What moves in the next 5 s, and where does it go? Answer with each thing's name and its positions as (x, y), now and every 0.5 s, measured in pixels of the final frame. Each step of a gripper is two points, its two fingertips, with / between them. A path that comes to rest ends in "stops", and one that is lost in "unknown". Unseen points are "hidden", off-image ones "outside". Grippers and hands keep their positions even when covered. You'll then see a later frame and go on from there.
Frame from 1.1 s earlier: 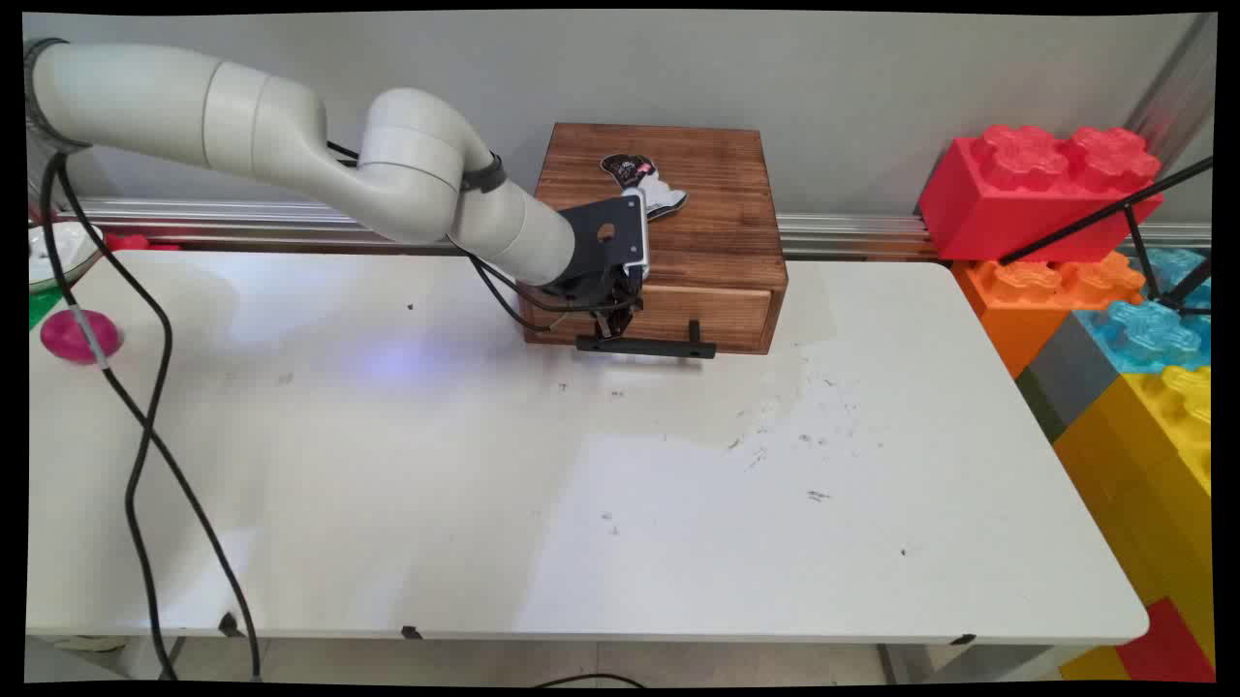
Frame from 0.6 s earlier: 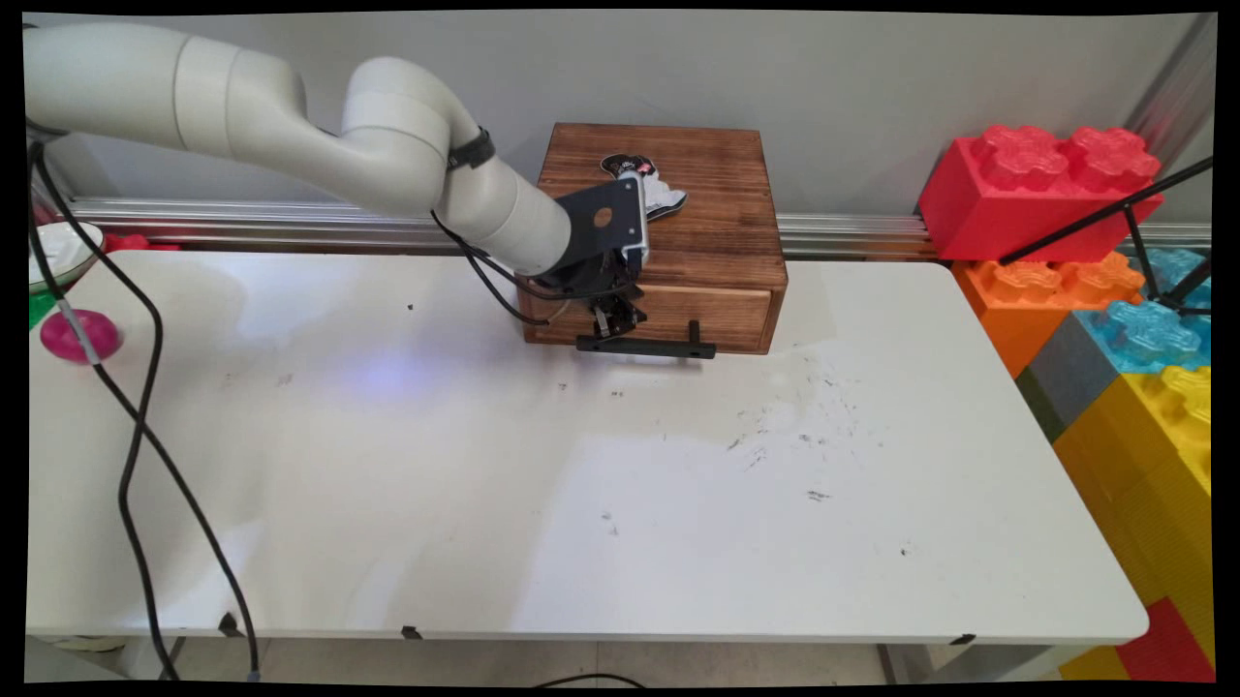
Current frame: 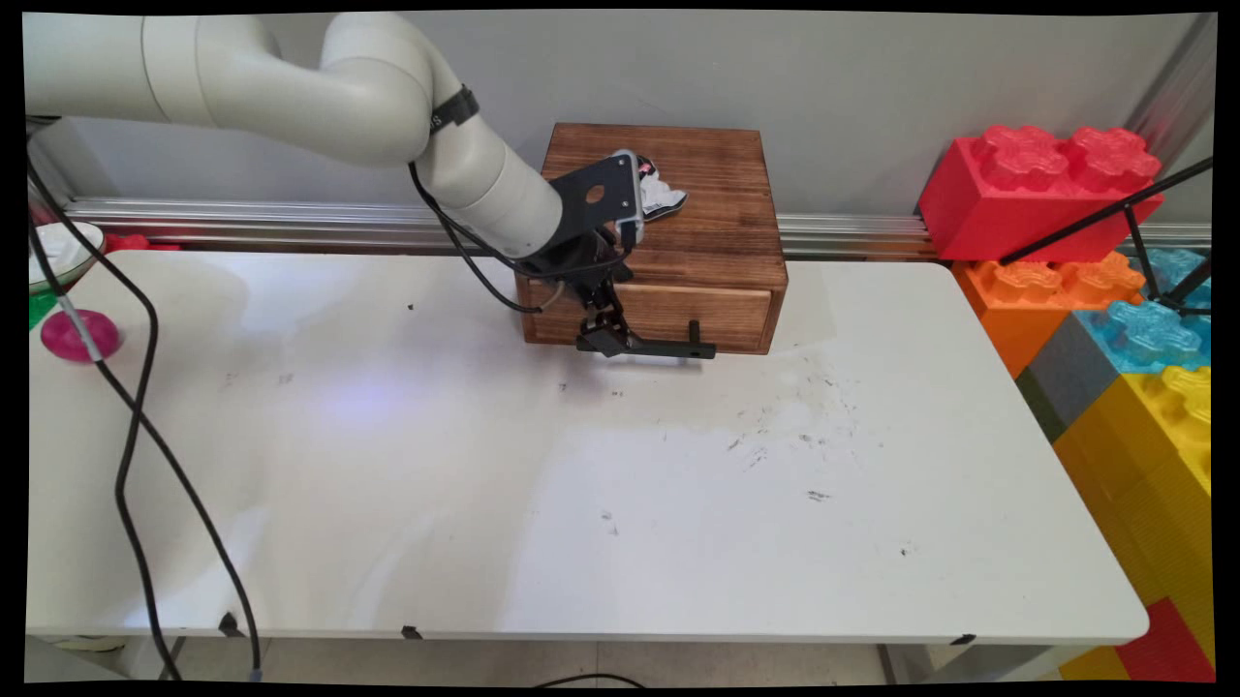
wooden drawer with black handle: (651, 254) (651, 254) (651, 254) (651, 254) (651, 254) (651, 254) (651, 255) (651, 268) (651, 289) (650, 310) (650, 332)
robot gripper: (622, 345)/(618, 296) (627, 360)/(622, 309) (631, 375)/(626, 321) (635, 390)/(630, 333) (635, 396)/(631, 337) (635, 402)/(632, 341) (636, 411)/(632, 346) (641, 431)/(637, 362) (639, 467)/(635, 391) (634, 496)/(632, 416) (630, 525)/(630, 442)

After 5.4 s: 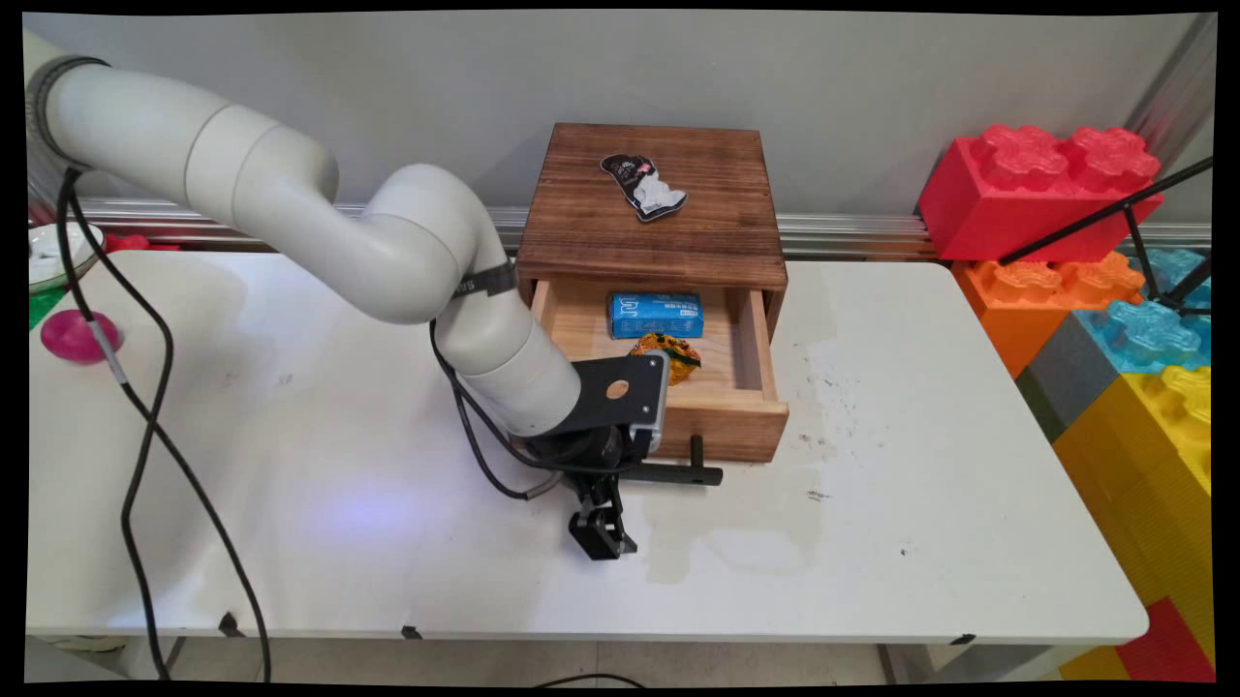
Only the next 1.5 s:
wooden drawer with black handle: (649, 348) (649, 366) (649, 381) (649, 389)
small blue box: (655, 316) (655, 329) (655, 341) (655, 348)
orange and black toy: (663, 358) (662, 375) (661, 388) (661, 397)
robot gripper: (626, 548)/(628, 463) (626, 577)/(628, 486) (627, 597)/(627, 504) (626, 608)/(626, 515)

